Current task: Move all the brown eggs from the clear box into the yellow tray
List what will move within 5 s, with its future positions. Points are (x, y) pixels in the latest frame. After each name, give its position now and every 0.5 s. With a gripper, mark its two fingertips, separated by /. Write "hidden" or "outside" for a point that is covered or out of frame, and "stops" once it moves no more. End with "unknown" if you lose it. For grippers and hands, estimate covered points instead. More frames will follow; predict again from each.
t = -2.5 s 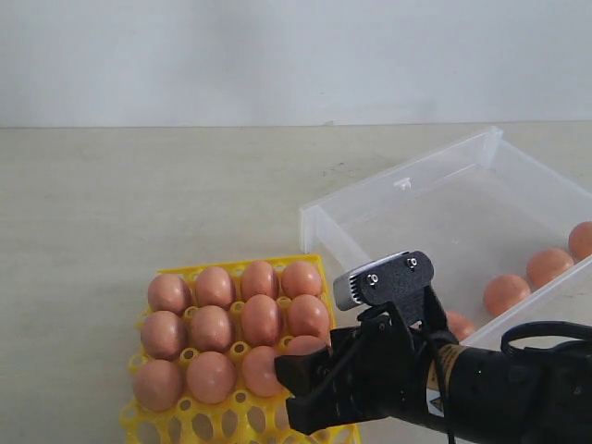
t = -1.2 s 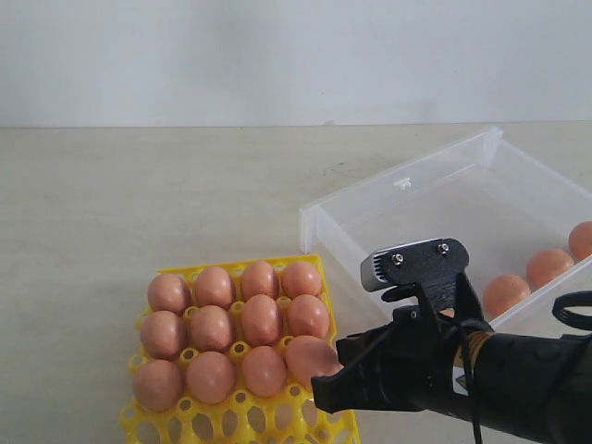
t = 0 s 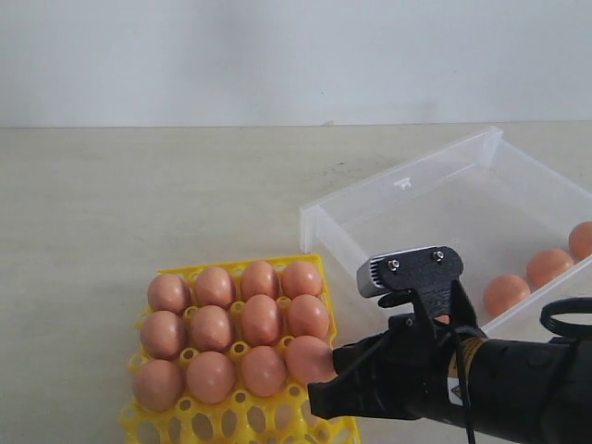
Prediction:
brown egg: (447, 330) (447, 330) (447, 330) (447, 330) (447, 330) (447, 330) (447, 330) (448, 333) (450, 339) (429, 241) (403, 117)
brown egg: (507, 295) (507, 295) (507, 295) (507, 295) (507, 295) (507, 295) (507, 295) (510, 297) (517, 302) stops
robot's right gripper: (339, 361)/(339, 361) (335, 361)/(335, 361) outside (587, 101)/(587, 101) (402, 235)/(418, 216) (423, 265)/(432, 240) (452, 314)/(454, 285) (450, 340)/(452, 312) (458, 364)/(456, 333) (452, 355)/(451, 330) (408, 211)/(430, 193)

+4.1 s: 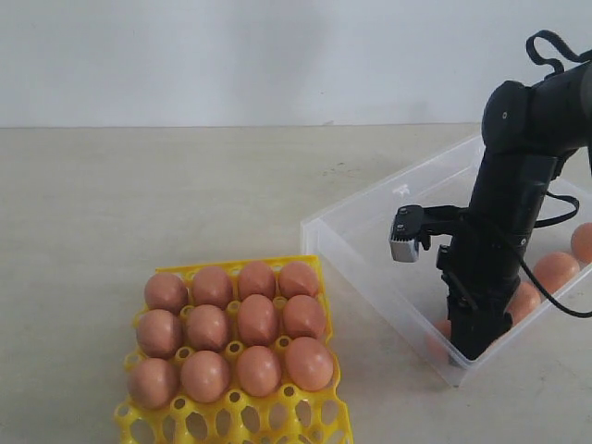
brown egg: (450, 340) (424, 216) (397, 92) hidden hidden (155, 312) (113, 428) (128, 433) (130, 436) (132, 438) hidden
robot's right gripper: (458, 363)/(455, 332) (446, 351)/(451, 327) (398, 156)/(425, 142) outside outside (121, 336)/(166, 299) outside/(126, 421) outside/(141, 418) outside/(144, 420) outside/(150, 423) outside/(155, 413)

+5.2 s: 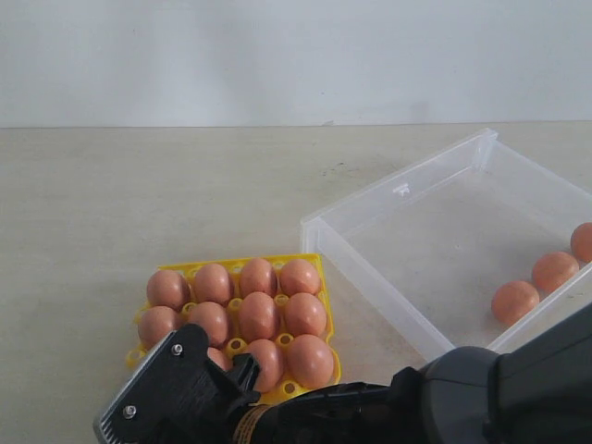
brown egg: hidden (139, 438) (138, 431) (138, 426) (139, 424) (141, 426) stops
robot's right gripper: outside/(155, 414) outside/(155, 406) outside/(156, 390) (155, 425)/(155, 424) outside outside outside outside (488, 96)/(488, 96) outside outside

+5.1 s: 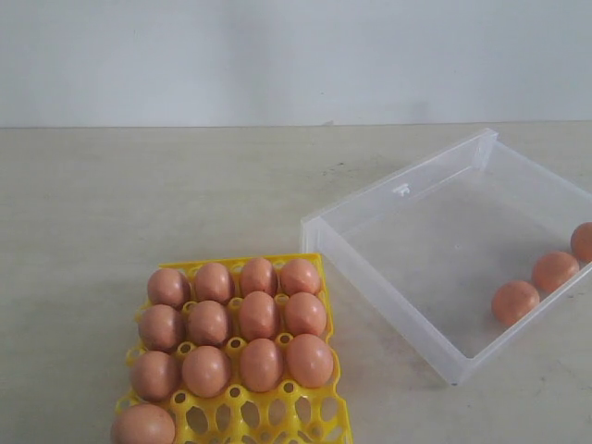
robot's right gripper: outside outside (506, 228)/(509, 227) (477, 249)/(515, 241) (488, 300)/(526, 292) (469, 297)/(503, 287) (464, 264)/(499, 256) (463, 261)/(501, 255) (496, 259)/(532, 246) (465, 293)/(503, 287) (476, 295)/(514, 289)

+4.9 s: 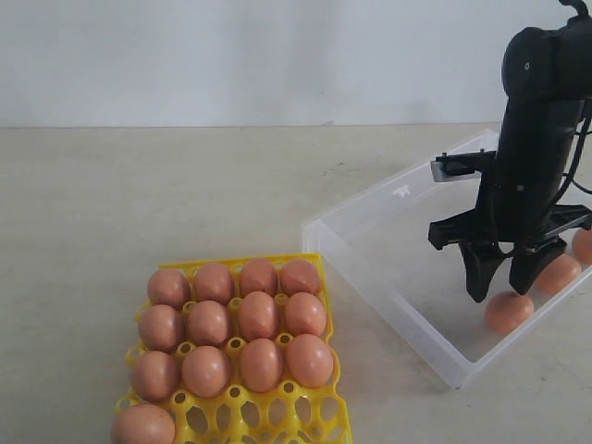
brown egg: (310, 361) (310, 361) (310, 361) (310, 361) (310, 366) (310, 375) stops
brown egg: (510, 312) (507, 314) (507, 314) (506, 315) (511, 320) (519, 321) (519, 306) (527, 293) (544, 298) stops
brown egg: (557, 274) (557, 274) (557, 274) (557, 274) (562, 281) (574, 291) (579, 291) (581, 289) stops
clear plastic box: (464, 254) (464, 254) (464, 254) (464, 254) (470, 258) (479, 266) stops
robot's right gripper: (475, 295)/(513, 289) (465, 297)/(504, 294) (419, 281)/(457, 286) (431, 220)/(472, 226) (480, 304)/(527, 308) (499, 333)/(547, 335) (482, 330)/(525, 329) (475, 297)/(518, 296) (535, 283)/(578, 273) (525, 284)/(569, 277) (513, 285)/(555, 278)

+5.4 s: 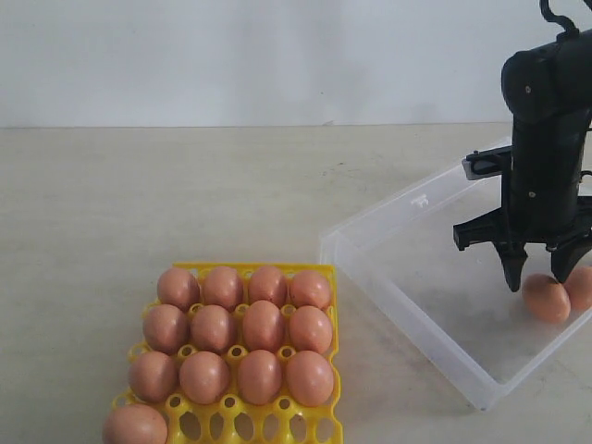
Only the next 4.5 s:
brown egg: (546, 299) (547, 299) (545, 303) (544, 308) (457, 275) (348, 232) (246, 225) (169, 363) (160, 405) (177, 416)
robot's right gripper: (515, 285)/(557, 277) (528, 294)/(572, 286) (528, 315)/(571, 306) (521, 325)/(561, 319) (476, 184)/(514, 179) outside (181, 346)/(220, 312) (139, 425)/(179, 391) (128, 437)/(166, 398) outside/(185, 413)

